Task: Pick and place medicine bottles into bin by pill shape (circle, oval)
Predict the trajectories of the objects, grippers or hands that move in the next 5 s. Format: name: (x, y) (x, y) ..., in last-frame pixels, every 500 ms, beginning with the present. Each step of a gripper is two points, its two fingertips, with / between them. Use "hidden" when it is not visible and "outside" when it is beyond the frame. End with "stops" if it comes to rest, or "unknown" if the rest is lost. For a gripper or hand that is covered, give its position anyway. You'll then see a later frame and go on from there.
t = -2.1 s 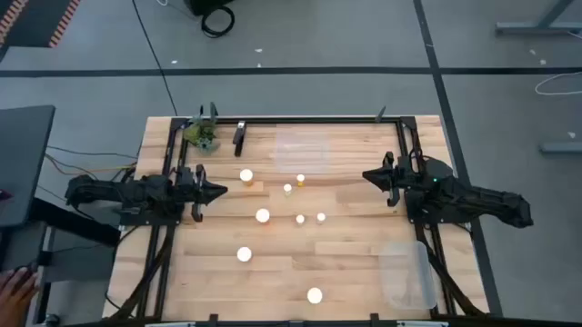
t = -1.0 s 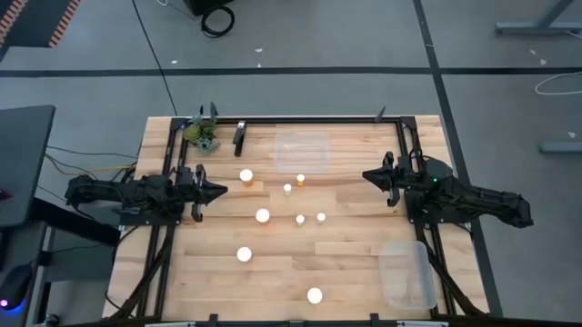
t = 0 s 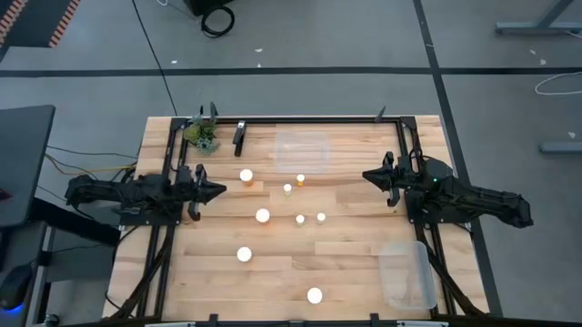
large amber pill bottle with white cap: (246, 177) (246, 177) (246, 177) (246, 177) (246, 177) (246, 177) (246, 177) hidden hidden hidden (261, 158)
robot's left gripper: (227, 189)/(227, 190) (230, 177)/(230, 177) (235, 175)/(235, 175) (233, 172)/(235, 175) (229, 169)/(236, 178) (234, 173)/(240, 185) (242, 171)/(247, 185) (248, 170)/(252, 183) (250, 170)/(253, 181) (251, 167)/(255, 177) (263, 152)/(266, 163)

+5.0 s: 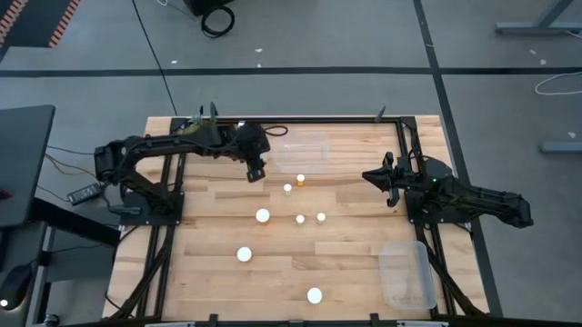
large amber pill bottle with white cap: (261, 158) (277, 149) (296, 147) (311, 145) (313, 144) (314, 144) (313, 144) hidden hidden hidden hidden
robot's left gripper: (263, 152)/(266, 163) (280, 141)/(283, 153) (298, 141)/(301, 152) (315, 136)/(317, 147) (314, 137)/(316, 147) (313, 141)/(316, 150) (314, 139)/(317, 149) (304, 144)/(307, 154) (299, 149)/(302, 159) stops

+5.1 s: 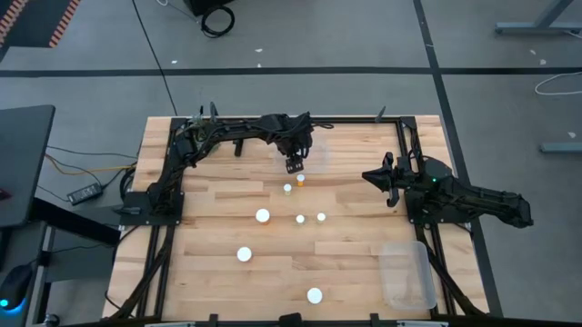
robot's left gripper: (296, 151)/(299, 162) (296, 146)/(299, 159) (296, 153)/(296, 167) (285, 178)/(284, 191) (265, 192)/(265, 205) (250, 199)/(250, 210) (249, 206)/(248, 221) (263, 207)/(263, 226) (266, 208)/(266, 225) (266, 210)/(266, 222) (269, 198)/(269, 210)

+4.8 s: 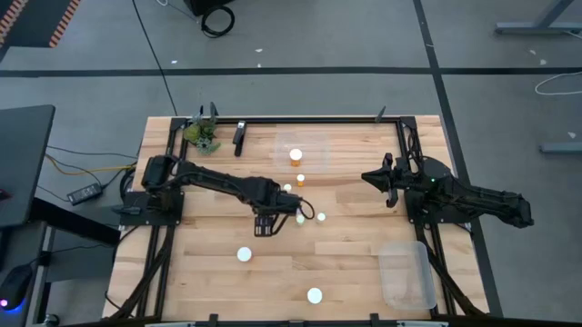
robot's left gripper: (267, 205)/(267, 218) (279, 183)/(279, 195) (290, 150)/(291, 162) (308, 138)/(310, 150) (306, 132)/(308, 144) (302, 135)/(304, 147) (294, 141)/(296, 153) (295, 137)/(297, 148) (291, 140)/(293, 151) (287, 136)/(290, 148) (286, 134)/(289, 149)

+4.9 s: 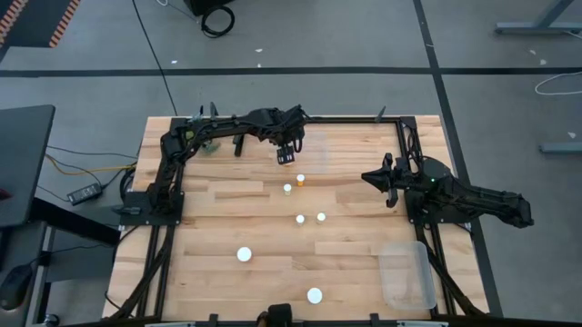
robot's left gripper: (287, 135)/(290, 149) (289, 135)/(291, 151) (286, 175)/(285, 192) (259, 206)/(258, 223) (230, 223)/(231, 241) (233, 245)/(232, 263) (242, 246)/(242, 264) (249, 245)/(249, 262) (251, 248)/(252, 261) (259, 237)/(259, 250) (272, 217)/(272, 230)

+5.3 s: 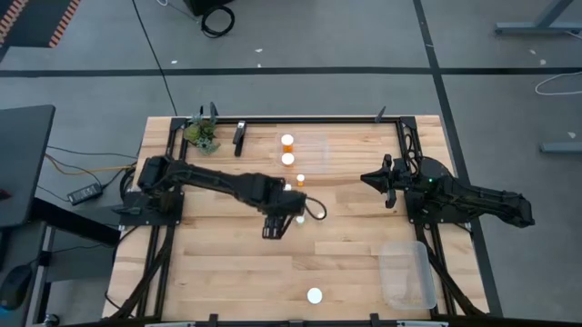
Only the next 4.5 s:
large amber pill bottle with white cap: hidden hidden (310, 152) (318, 144) (323, 140) hidden hidden hidden hidden hidden
robot's left gripper: (282, 207)/(281, 220) (297, 180)/(296, 192) (311, 143)/(312, 155) (317, 137)/(318, 148) (321, 133)/(323, 145) (312, 139)/(314, 150) (309, 140)/(311, 152) (308, 140)/(310, 152) (312, 137)/(313, 152) (318, 168)/(315, 183)

